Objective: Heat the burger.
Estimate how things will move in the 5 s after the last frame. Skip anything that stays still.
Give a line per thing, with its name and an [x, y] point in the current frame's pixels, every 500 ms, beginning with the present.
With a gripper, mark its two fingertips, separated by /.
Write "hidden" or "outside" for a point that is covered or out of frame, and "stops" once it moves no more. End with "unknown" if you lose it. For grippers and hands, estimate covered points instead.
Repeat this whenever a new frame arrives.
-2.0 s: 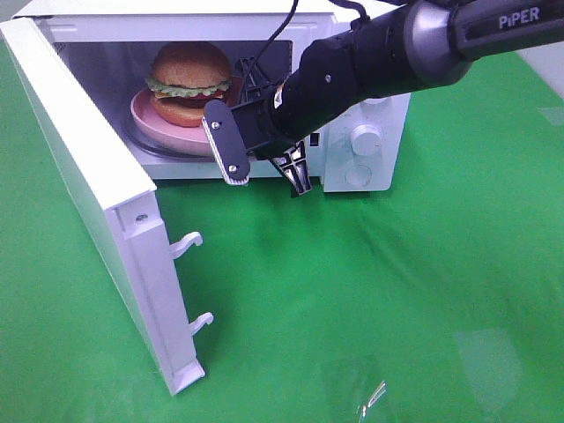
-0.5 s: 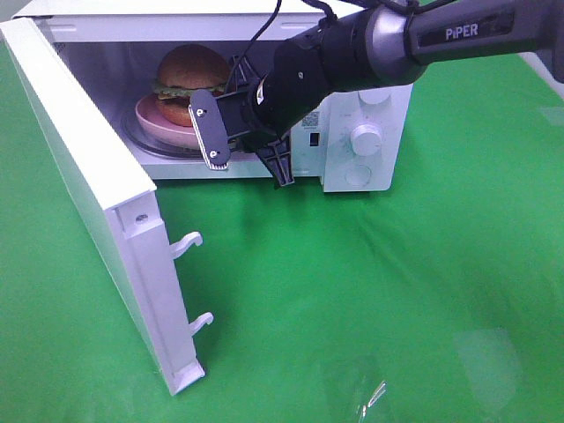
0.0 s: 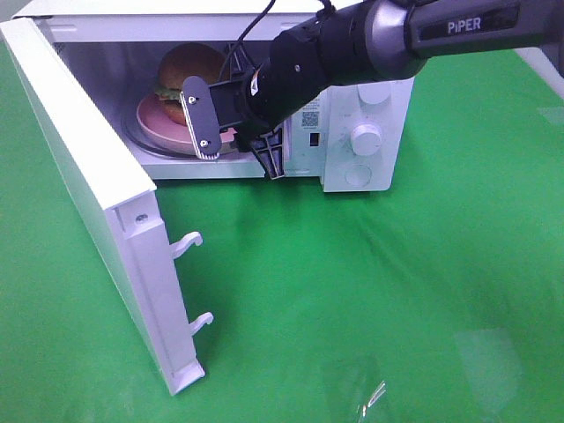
right gripper: [233, 144]/[227, 100] [235, 150]/[228, 99] [249, 173]/[241, 107] [259, 187]/[255, 111] [279, 190]/[280, 114] [316, 192]/[321, 144] [363, 191]/[370, 183] [417, 222]/[422, 215] [463, 252]/[468, 245] outside outside

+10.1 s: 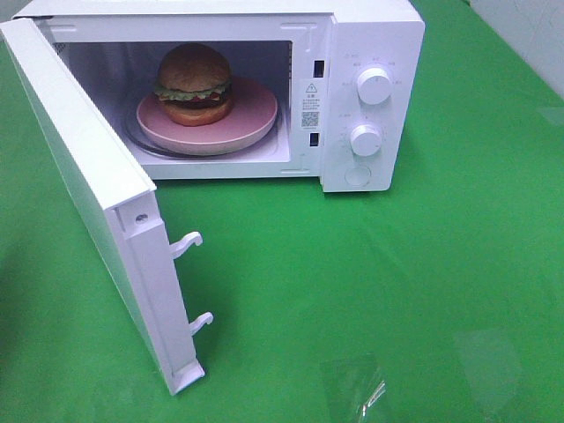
white microwave door: [104, 194] [104, 194] [140, 159] [176, 123] [182, 115] [181, 112] stops
left gripper: outside outside outside [115, 89]/[121, 96] [172, 90]/[177, 96] [235, 90]/[240, 95] [267, 88]/[272, 93] [299, 85]/[305, 90] [320, 103]/[326, 109] [296, 164]/[305, 171] [198, 163]/[209, 171]

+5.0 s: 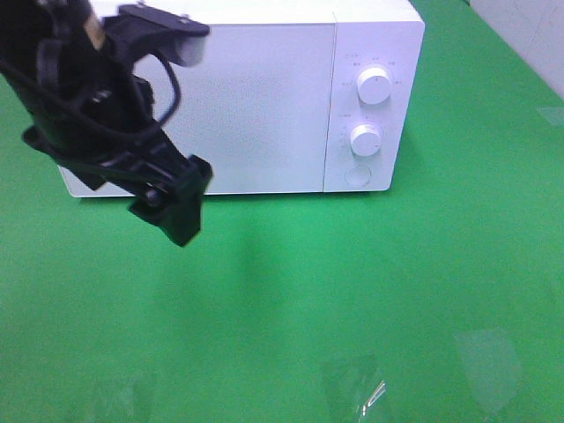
left gripper: [198, 163]/[209, 171] [3, 106]/[11, 114] outside outside outside outside outside outside outside outside outside

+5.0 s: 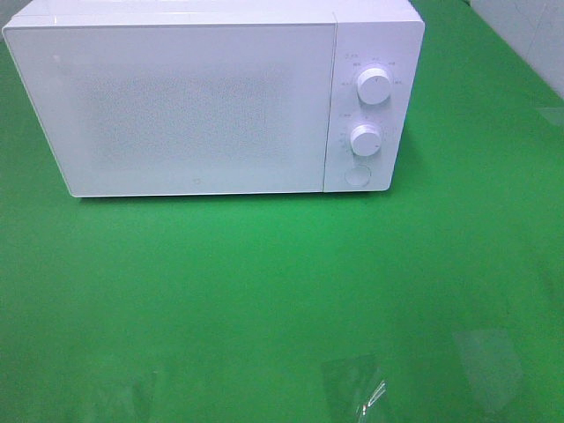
right gripper: outside outside outside [415, 149]/[507, 147] [361, 152]/[447, 150] [360, 138]/[428, 138] [345, 137]/[407, 138] [338, 137]/[400, 138] [334, 135]/[396, 137] [338, 135]/[389, 137] [349, 134]/[381, 137]

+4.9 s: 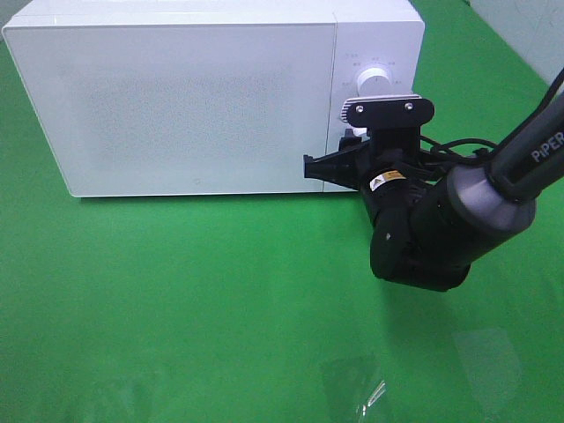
right gripper: [348, 134]/[381, 137] [356, 129]/[372, 148] [364, 125]/[363, 155] [368, 124]/[359, 155] [366, 124]/[360, 155] [350, 120]/[348, 160] [341, 130]/[346, 157] [338, 146]/[347, 154] [330, 168]/[337, 167] [360, 193]/[366, 188] [384, 219]/[389, 212]

